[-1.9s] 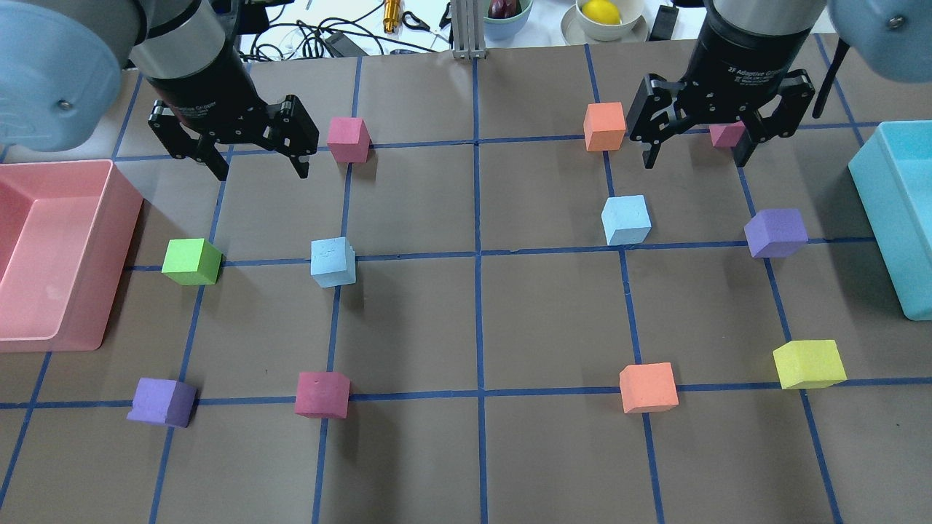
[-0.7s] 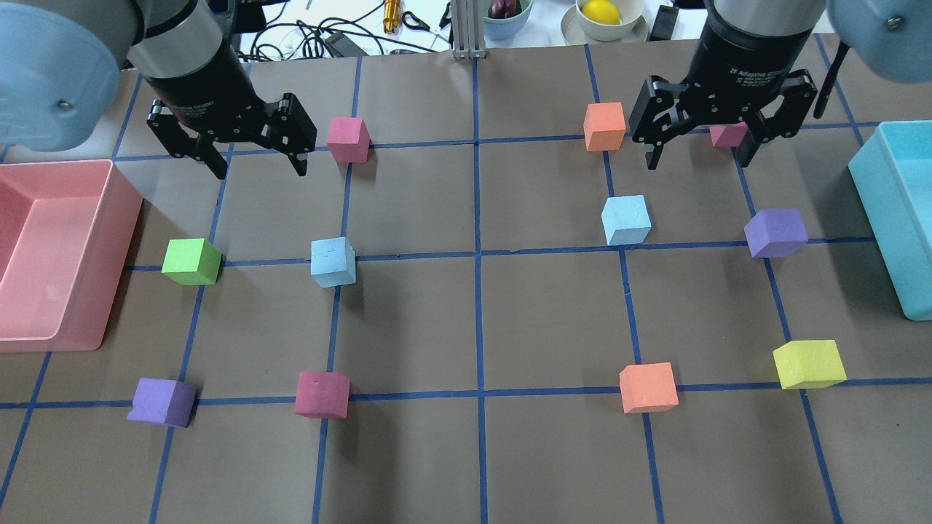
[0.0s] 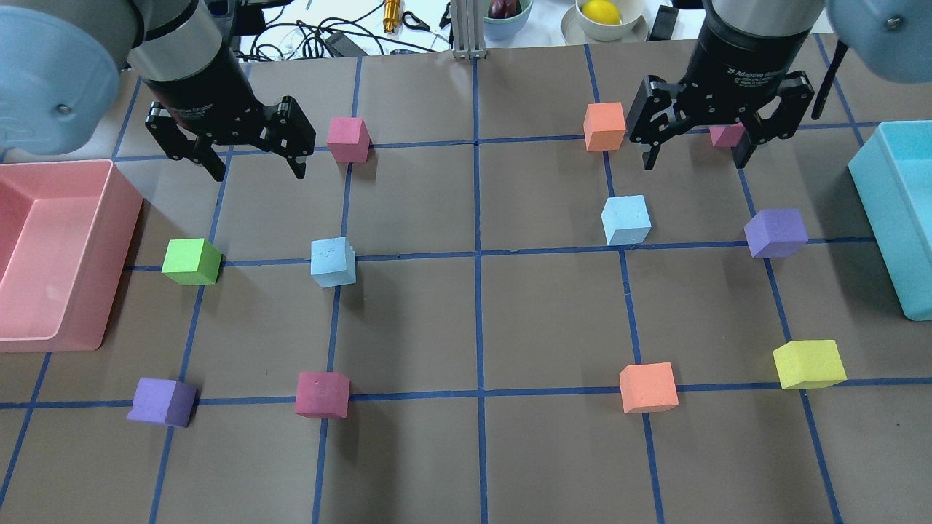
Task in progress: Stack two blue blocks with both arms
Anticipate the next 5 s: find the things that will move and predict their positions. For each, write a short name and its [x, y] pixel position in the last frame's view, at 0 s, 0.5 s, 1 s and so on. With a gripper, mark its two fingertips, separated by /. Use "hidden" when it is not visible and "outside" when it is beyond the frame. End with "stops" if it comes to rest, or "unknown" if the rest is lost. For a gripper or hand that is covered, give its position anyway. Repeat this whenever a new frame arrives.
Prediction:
light blue block: [626, 220] [626, 220] [626, 220] [626, 220] [626, 220] [626, 220] [626, 220] [626, 220] [626, 220] [619, 205] [586, 191]
robot's right gripper: [651, 163]/[733, 162] [649, 163]/[731, 163] [649, 164]/[731, 162] [650, 163]/[732, 162] [631, 153]/[701, 153] [610, 151]/[670, 150] [601, 185]/[654, 181] [604, 215]/[655, 210] [607, 225]/[645, 221] [607, 211]/[638, 208] [578, 187]/[610, 187]

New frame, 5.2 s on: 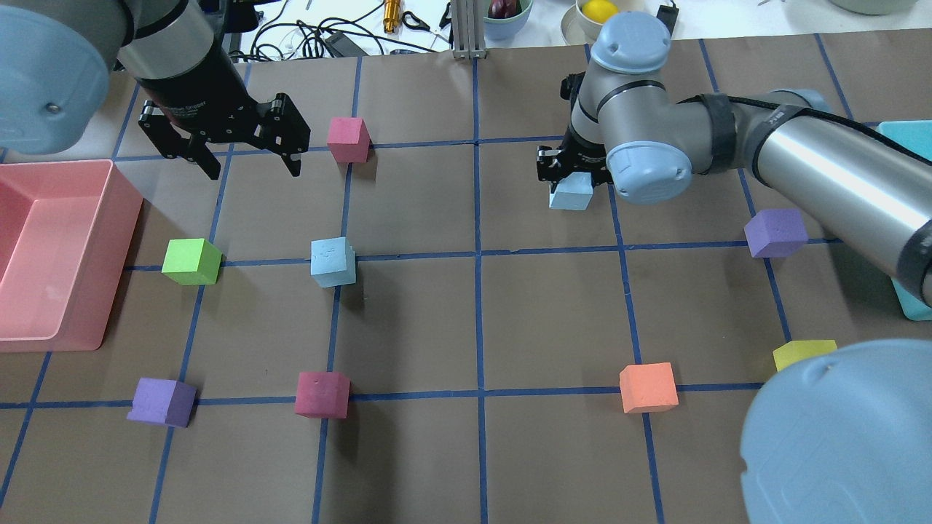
light blue block: [571, 186] [515, 217] [474, 242] stops
light blue block: [333, 262] [333, 262] [333, 262] [333, 262] [333, 262] [333, 262] [332, 262] [334, 250] [389, 229] [440, 227] [464, 226]
robot's left gripper: [221, 174]/[295, 170] [221, 175]/[295, 171] [222, 177]/[296, 173] [224, 183]/[297, 178] [256, 221]/[318, 216] [290, 262]/[342, 254] [312, 270]/[354, 261] [320, 255]/[348, 251] [367, 225]/[394, 224] [429, 228]/[457, 227] [451, 227]/[479, 225]
robot's right gripper: [554, 188]/[585, 190] [483, 217]/[513, 221] [462, 244]/[492, 248] [455, 238]/[504, 244] [485, 210]/[540, 217] [565, 176]/[628, 181] [613, 169]/[686, 170] [639, 174]/[717, 175] stops

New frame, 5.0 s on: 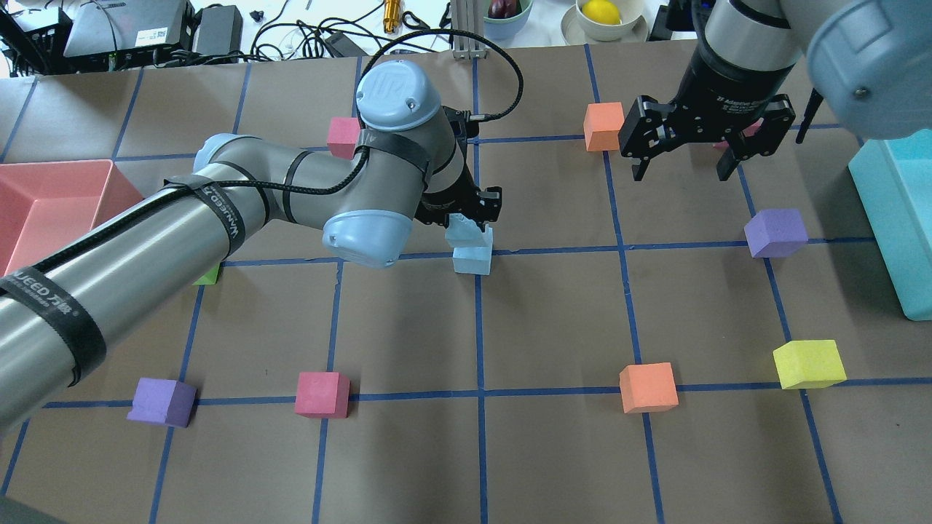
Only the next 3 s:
robot's left gripper: [453, 227]/[480, 225] [458, 228]/[486, 227] [446, 231]/[494, 229] [429, 226]/[485, 222] [342, 205]/[407, 193] [234, 218]/[311, 210] [234, 193]/[308, 181]

